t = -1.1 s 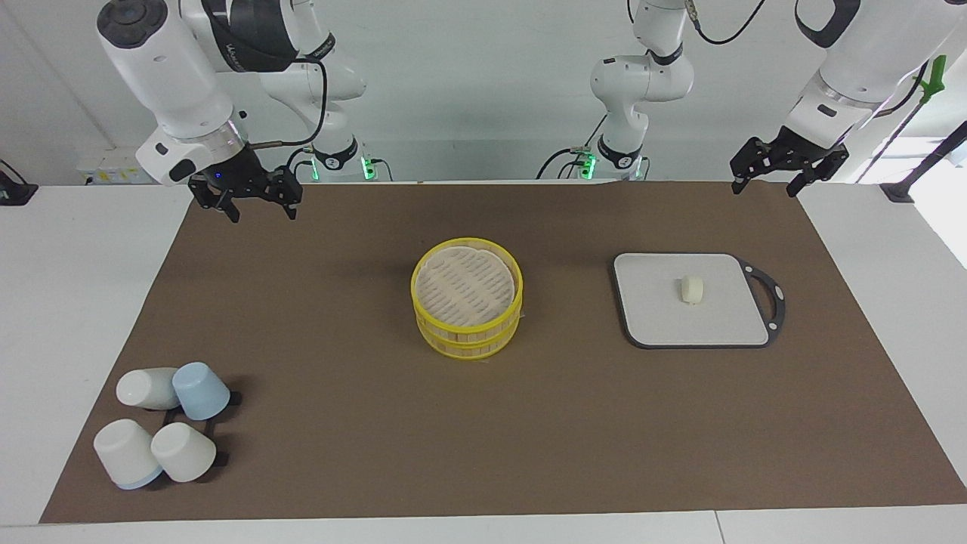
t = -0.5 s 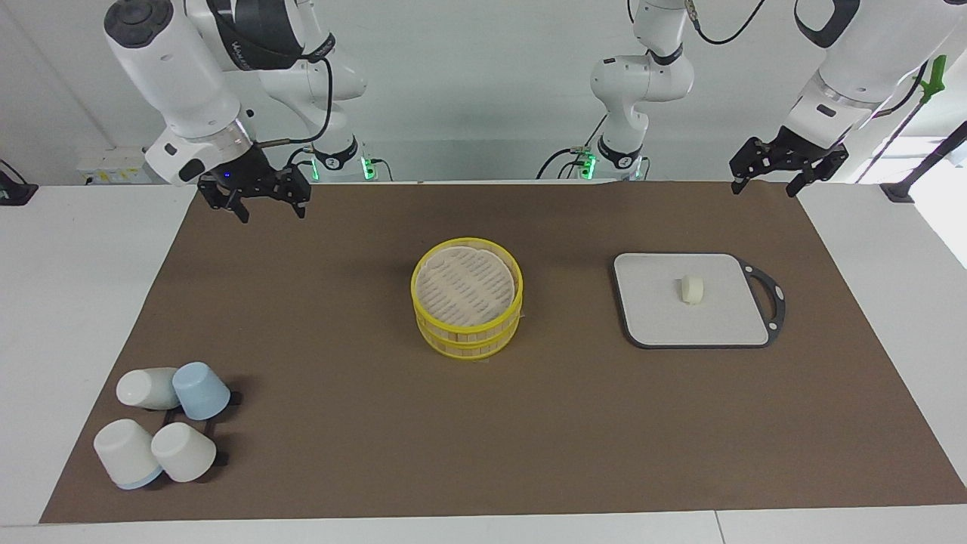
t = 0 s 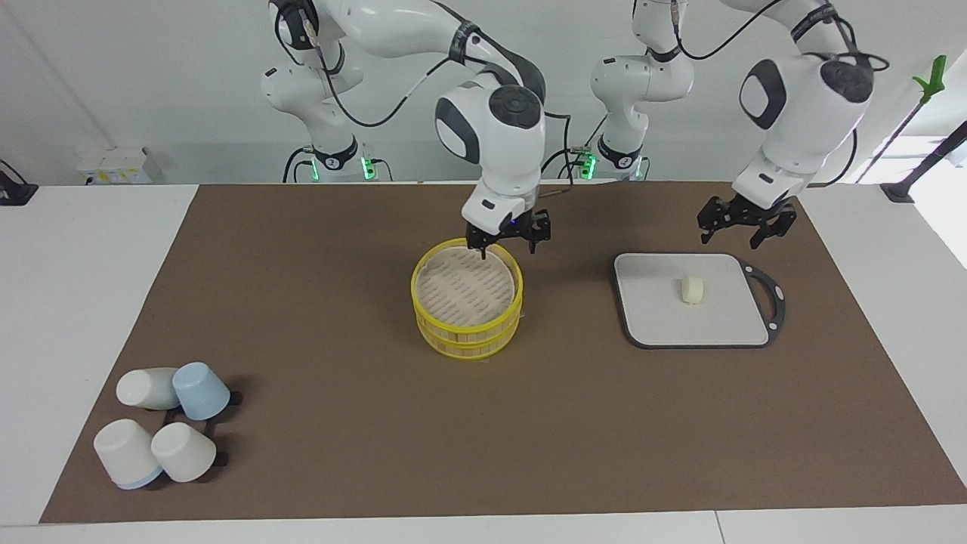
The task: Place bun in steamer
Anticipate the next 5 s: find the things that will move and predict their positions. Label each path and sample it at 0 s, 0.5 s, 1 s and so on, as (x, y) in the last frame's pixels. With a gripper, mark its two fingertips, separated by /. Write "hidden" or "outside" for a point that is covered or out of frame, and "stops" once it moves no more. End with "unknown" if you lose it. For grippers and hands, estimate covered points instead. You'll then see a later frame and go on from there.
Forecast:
yellow-rimmed steamer lid: (467, 287) (467, 287) (465, 287) (409, 290) (251, 265) (240, 271) (228, 278) (231, 281) (311, 281) (444, 282) (463, 288)
small white bun: (691, 289) (691, 289) (691, 289) (687, 288) (646, 276) (495, 286) (480, 295) (476, 295) (476, 295) hidden hidden
robot's left gripper: (708, 240)/(754, 244) (674, 277)/(714, 283) (672, 288)/(708, 294) (684, 291)/(694, 293) (636, 277)/(647, 276) (487, 288)/(497, 287) (468, 300)/(482, 298) (474, 300)/(514, 294) (643, 257)/(687, 249) (726, 229)/(772, 224) (737, 213)/(785, 212)
robot's right gripper: (485, 258)/(529, 253) (494, 282)/(535, 278) (505, 285)/(523, 284) (468, 288)/(472, 287) (311, 241)/(316, 240) (304, 245)/(309, 243) (289, 250)/(293, 249) (291, 250)/(296, 248) (365, 265)/(370, 264) (506, 265)/(510, 264) (511, 282)/(515, 281)

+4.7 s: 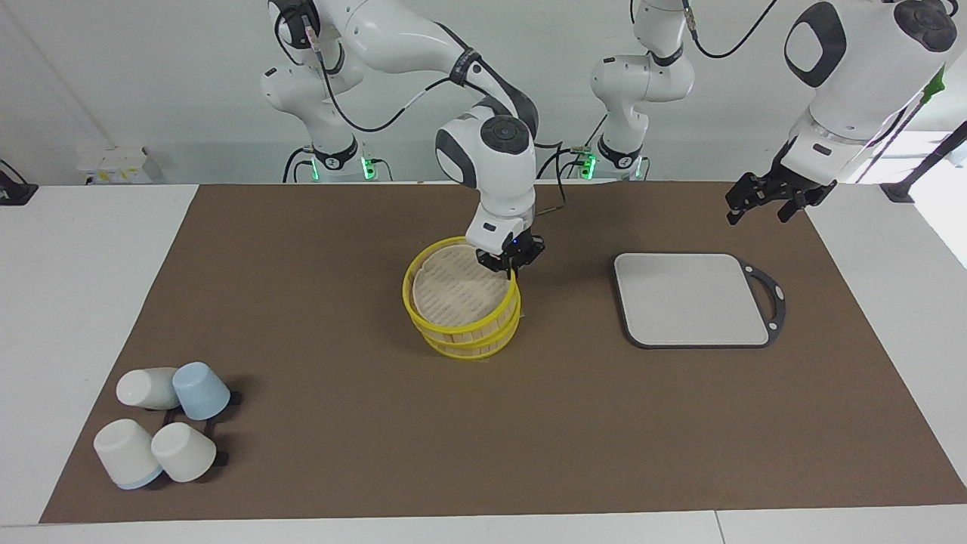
robot's left gripper: (734, 221)/(781, 219) (738, 209)/(787, 208) (739, 203)/(789, 203) (737, 202)/(787, 202) stops
robot's right gripper: (509, 278)/(513, 277) (517, 281)/(521, 281) (518, 285)/(522, 284) (483, 295)/(522, 289) (327, 222)/(379, 223) (286, 226)/(338, 220) (284, 231)/(337, 225) (276, 225)/(328, 221) (242, 225)/(295, 224) (242, 224)/(296, 221) (210, 222)/(263, 224)

